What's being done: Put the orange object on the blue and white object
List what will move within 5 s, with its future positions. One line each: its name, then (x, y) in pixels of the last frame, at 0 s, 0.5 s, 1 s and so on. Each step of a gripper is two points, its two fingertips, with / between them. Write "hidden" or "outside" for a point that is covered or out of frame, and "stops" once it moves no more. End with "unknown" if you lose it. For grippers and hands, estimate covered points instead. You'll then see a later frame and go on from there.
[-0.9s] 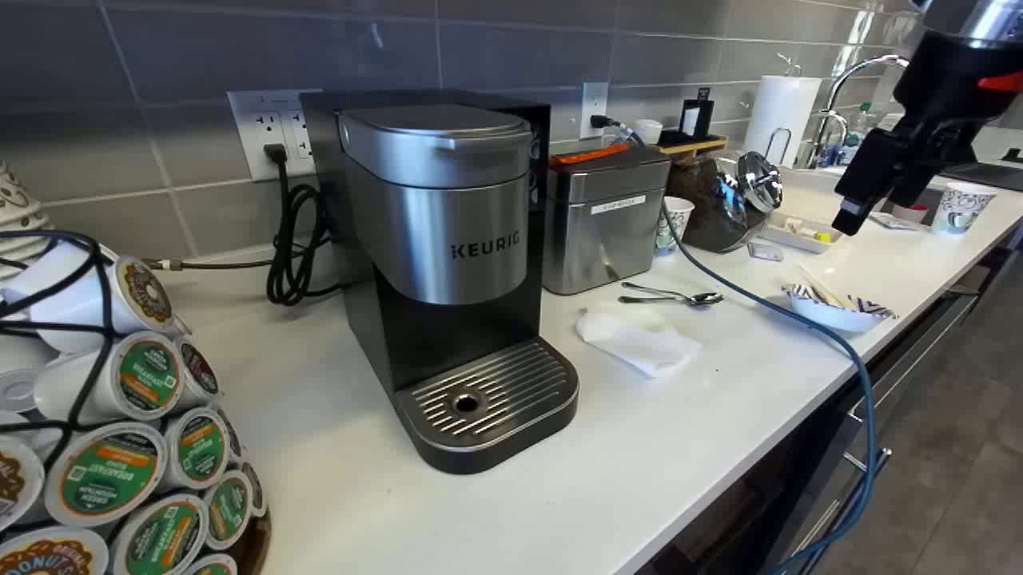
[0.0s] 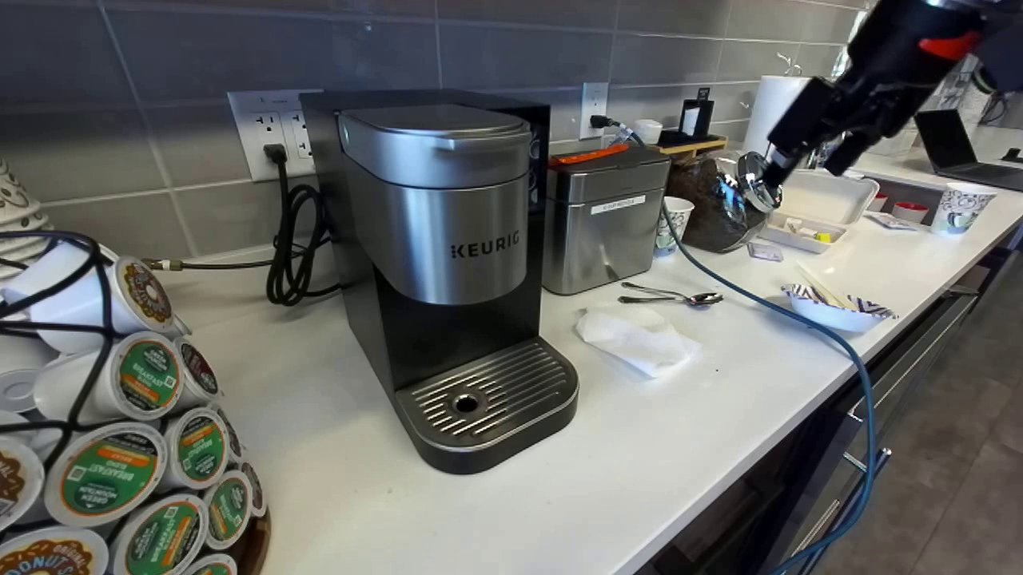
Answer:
orange plastic utensil: (590, 155) (590, 155) (590, 155) (590, 155) (590, 155) (590, 155) (592, 154) (599, 150) (617, 149) (702, 168) (786, 187)
black robot gripper: (769, 180)/(833, 171) (617, 113)/(678, 102) (537, 152)/(592, 127) (535, 157)/(575, 133) (542, 159)/(565, 140) (546, 165)/(562, 148) (553, 163)/(561, 152) (559, 151)/(565, 143) (574, 142)/(579, 136) (648, 157)/(653, 151) (722, 172)/(728, 165)

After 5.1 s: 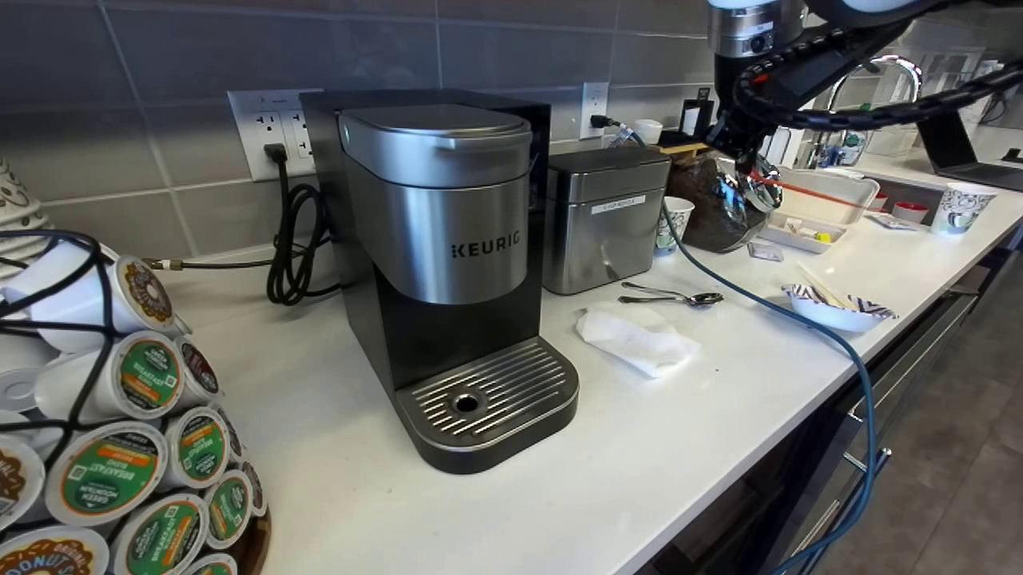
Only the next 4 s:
orange plastic utensil: (809, 192) (819, 215) (828, 237) (838, 259) (848, 263) (858, 267) (865, 273) (857, 292) (852, 302)
black robot gripper: (742, 176)/(748, 169) (764, 189)/(771, 183) (786, 203)/(794, 198) (807, 216)/(815, 212) (802, 228)/(811, 228) (797, 240)/(807, 243) (791, 255)/(802, 261) (774, 278)/(788, 285) (764, 280)/(783, 291)

